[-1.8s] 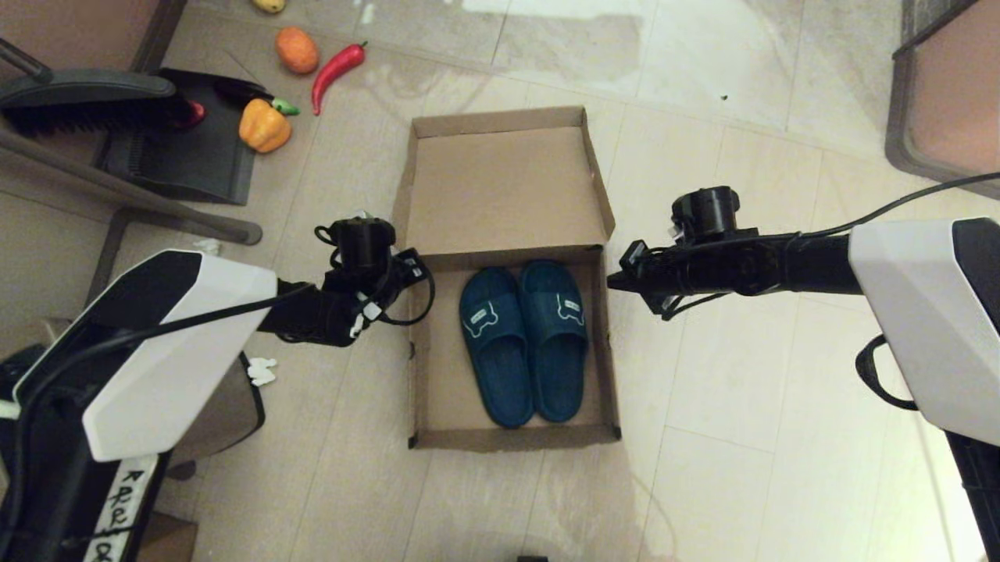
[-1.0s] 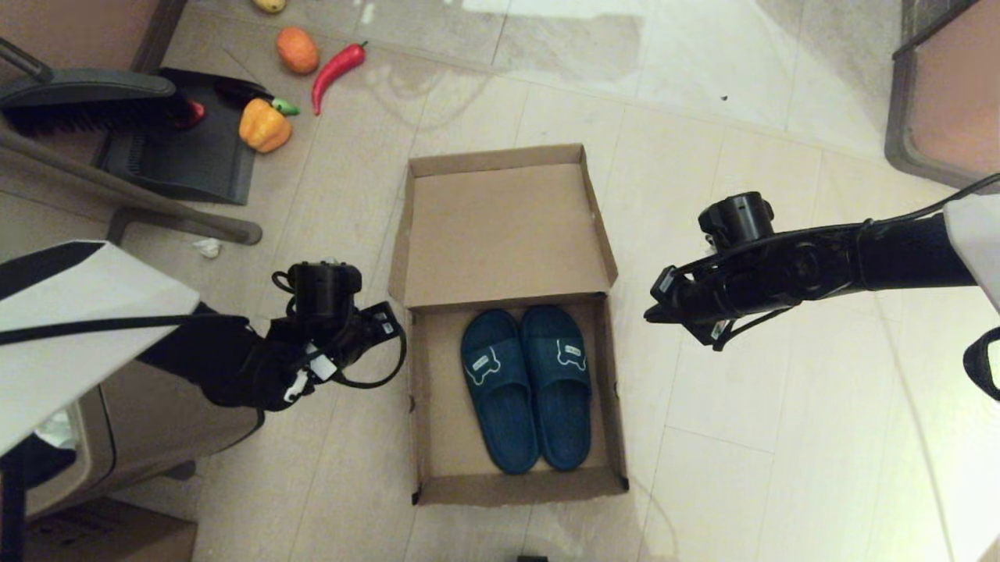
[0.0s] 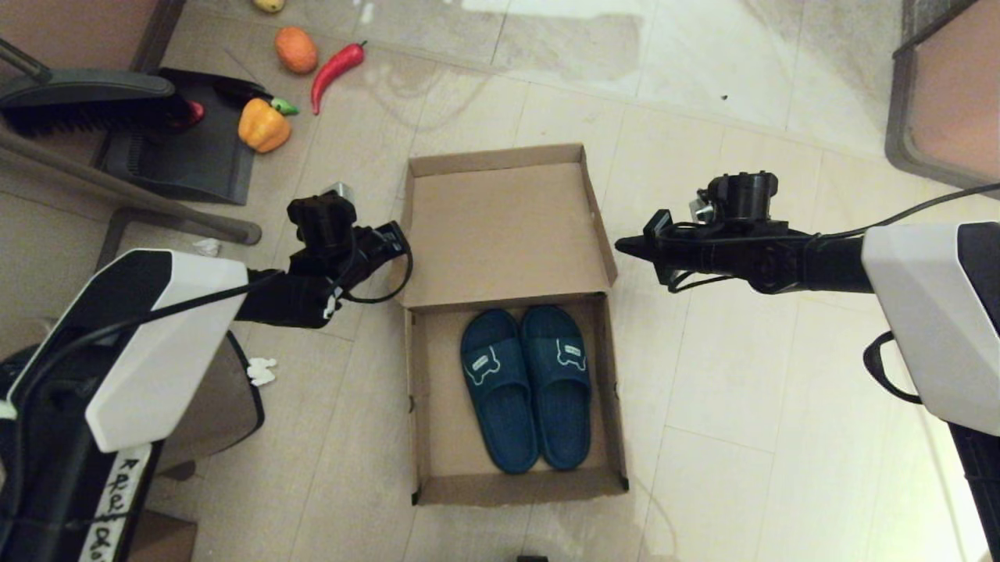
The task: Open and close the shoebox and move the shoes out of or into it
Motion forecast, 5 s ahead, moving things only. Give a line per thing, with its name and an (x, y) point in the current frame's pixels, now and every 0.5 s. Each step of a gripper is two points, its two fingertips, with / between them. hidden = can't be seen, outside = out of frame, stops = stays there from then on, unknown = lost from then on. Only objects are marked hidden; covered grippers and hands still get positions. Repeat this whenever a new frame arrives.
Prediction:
brown cardboard shoebox: (511, 325) (521, 333) (530, 339) (539, 341) (552, 318) (567, 289) (573, 279) (585, 277) (596, 285) (606, 296) (604, 333)
blue slipper: (500, 389) (505, 395) (511, 401) (516, 405) (532, 400) (551, 392) (555, 390) (556, 388) (554, 391) stops
blue slipper: (558, 386) (564, 394) (570, 400) (578, 406) (594, 399) (612, 388) (616, 385) (618, 384) (617, 391) (616, 399) (614, 400)
robot's left gripper: (401, 236)/(403, 236) (422, 246)/(424, 245) (427, 248)/(429, 248) (442, 250)/(444, 249) (458, 244)/(459, 244) (455, 218)/(457, 217) (455, 197)/(457, 196) (460, 181)/(462, 181) (461, 169)/(462, 168) (468, 176)/(469, 175) (451, 168)/(453, 167)
robot's right gripper: (619, 238)/(620, 240) (613, 248)/(613, 250) (624, 251)/(624, 253) (623, 260)/(624, 262) (637, 239)/(637, 241) (656, 217)/(656, 218) (668, 207)/(667, 209) (679, 191)/(678, 193) (704, 166)/(703, 168) (714, 182)/(713, 185) (737, 194)/(736, 197)

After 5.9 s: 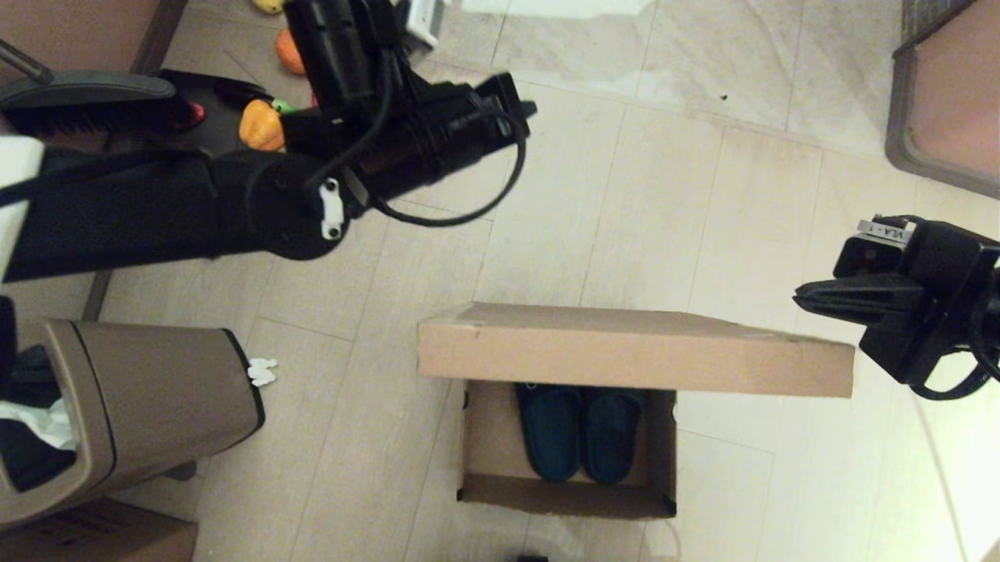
brown cardboard shoebox: (600, 401) (573, 415) stops
robot's left gripper: (531, 113)/(533, 112) (571, 338)/(574, 338) (367, 381)/(370, 381) (163, 550)/(167, 549) outside outside outside stops
robot's right gripper: (805, 286)/(803, 290) (883, 295)/(879, 299) (973, 281)/(968, 284) outside/(998, 303) (994, 311)/(988, 314) (979, 329)/(974, 332) (981, 336)/(977, 339) (985, 407)/(982, 409) (903, 472)/(902, 474) (907, 560)/(910, 560) outside

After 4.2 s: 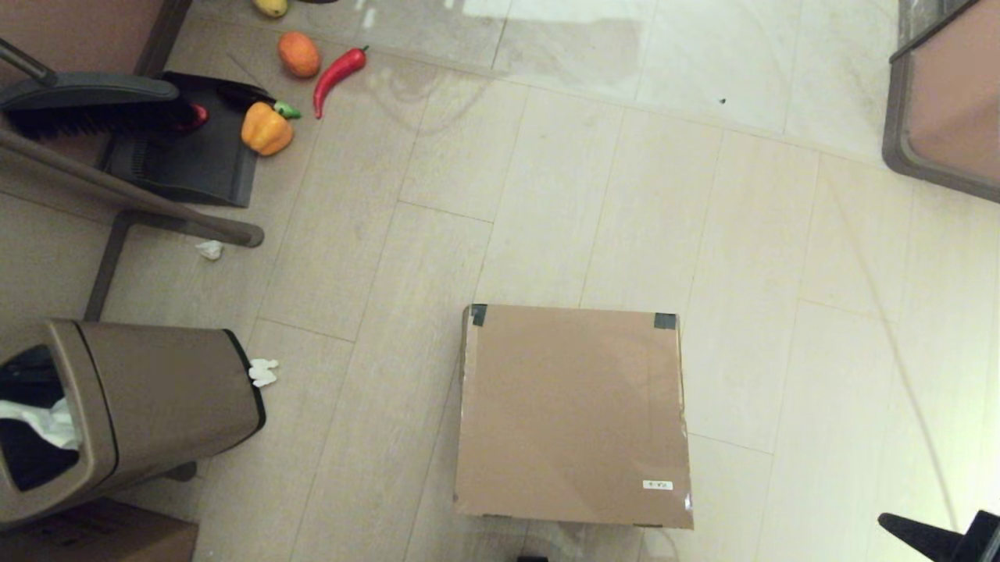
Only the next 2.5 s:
robot's right gripper: (886, 511)/(888, 513) outside outside outside outside outside

